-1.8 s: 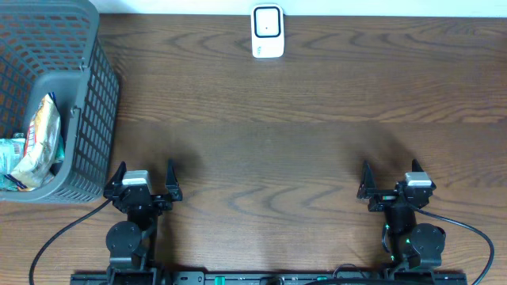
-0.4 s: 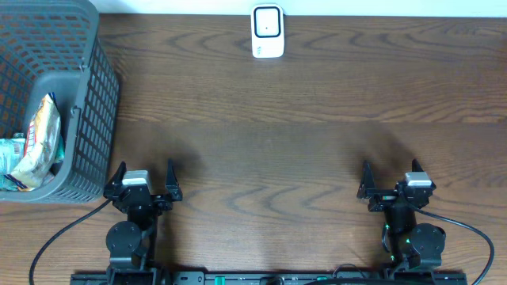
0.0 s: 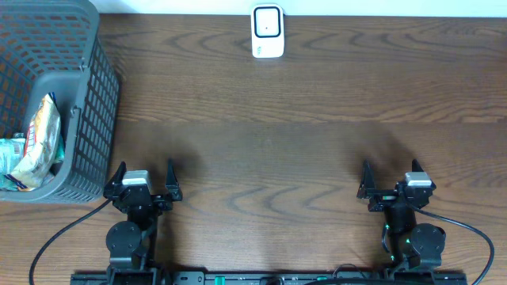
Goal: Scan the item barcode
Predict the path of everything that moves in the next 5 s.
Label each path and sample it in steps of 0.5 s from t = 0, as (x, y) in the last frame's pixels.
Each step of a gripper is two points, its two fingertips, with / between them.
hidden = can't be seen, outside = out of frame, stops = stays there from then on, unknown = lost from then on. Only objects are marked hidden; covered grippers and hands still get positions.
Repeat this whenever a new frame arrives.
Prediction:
robot's left gripper: (126, 163)/(169, 161) (126, 163)/(169, 161) (126, 163)/(169, 161) (126, 163)/(169, 161) (129, 162)/(172, 161) (133, 146)/(179, 158) (20, 82)/(91, 68) outside outside/(46, 120) (16, 139)/(62, 140) (32, 140)/(52, 141)

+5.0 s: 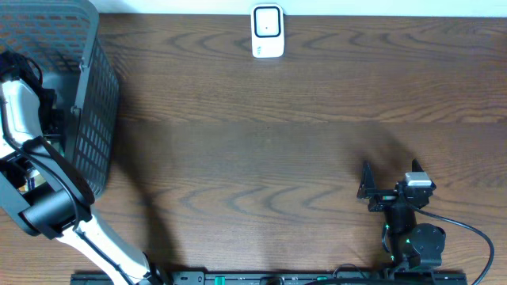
white and yellow snack bag: (38, 144) (36, 92) (33, 40) (226, 47) (255, 89) (267, 106) (267, 106) (280, 110) (288, 112) stops
robot's left gripper: (32, 140)/(52, 141) (0, 107)/(3, 107) outside (223, 34)/(225, 33) (257, 90)/(259, 90) (258, 89)/(280, 87) (241, 74)/(257, 73) (288, 109)/(298, 108) (268, 87)/(280, 87) (281, 125)/(283, 126) (288, 111)/(289, 111)

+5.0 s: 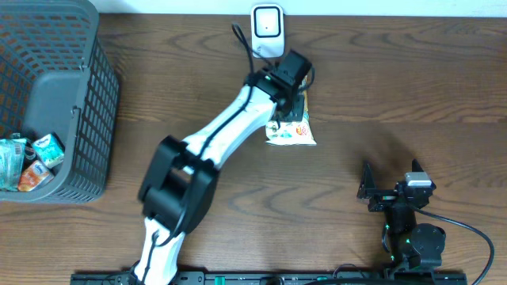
robot's left gripper: (288, 111)/(289, 111) (279, 101)/(280, 101) (278, 97)/(280, 97) (283, 121)/(285, 121) (301, 127)/(302, 127) (262, 100)/(264, 100) (269, 95)/(270, 95) (282, 92)/(284, 92) (297, 123)/(299, 124) (202, 26)/(221, 24) outside/(29, 65)

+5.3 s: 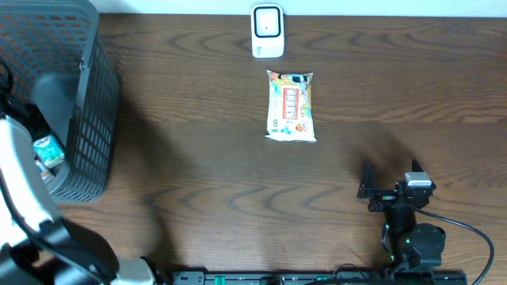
white and yellow snack bag: (291, 106) (291, 106) (291, 106) (291, 106) (291, 106) (291, 106) (291, 106) (291, 107) (292, 107) (303, 114) (303, 114)
light teal soft packet: hidden hidden hidden hidden hidden hidden (98, 32) (181, 69) (264, 106) (274, 100) (274, 100)
robot's left gripper: outside/(31, 132) outside/(32, 145) outside/(23, 149) outside/(28, 153) (7, 153)/(10, 152) outside (117, 11)/(121, 9) (234, 61)/(238, 59) (264, 91)/(275, 90) (204, 34)/(230, 34) outside/(19, 74)

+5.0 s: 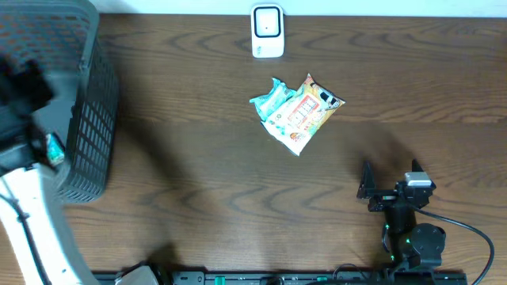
small teal tissue pack: (49, 150) (49, 150) (49, 150) (49, 150) hidden (120, 32) hidden hidden (240, 101) stops
grey plastic basket: (49, 101) (49, 101) (49, 101) (49, 101) (49, 101) (49, 101) (49, 101) (49, 101) (49, 101) (40, 108) (24, 118)
robot's left gripper: outside/(19, 74) outside/(28, 130) (37, 140)/(66, 130) (42, 152)/(69, 143) (39, 126)/(41, 125) (70, 42)/(72, 40) (218, 62)/(220, 62) (227, 82)/(245, 83) (173, 28)/(208, 31) (19, 122)/(64, 101) (7, 129)/(43, 107)

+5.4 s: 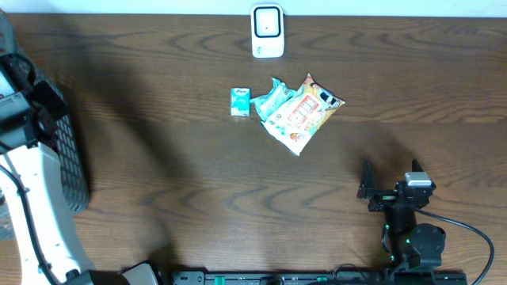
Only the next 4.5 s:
grey plastic basket: (12, 127) (20, 127) (22, 127) (22, 127) (31, 124) (52, 118) (65, 114) (65, 114) (65, 114) (60, 118)
dark green packet with white ring: hidden hidden hidden hidden hidden hidden (59, 173) hidden (54, 173) (44, 177)
robot's left gripper: (15, 114)/(44, 98) (12, 110)/(50, 86) outside/(1, 86) (5, 120)/(7, 119) (41, 100)/(43, 99) (90, 85)/(91, 85) (91, 77)/(107, 74) (95, 75)/(96, 75) (173, 115)/(174, 115) (124, 129)/(126, 128)

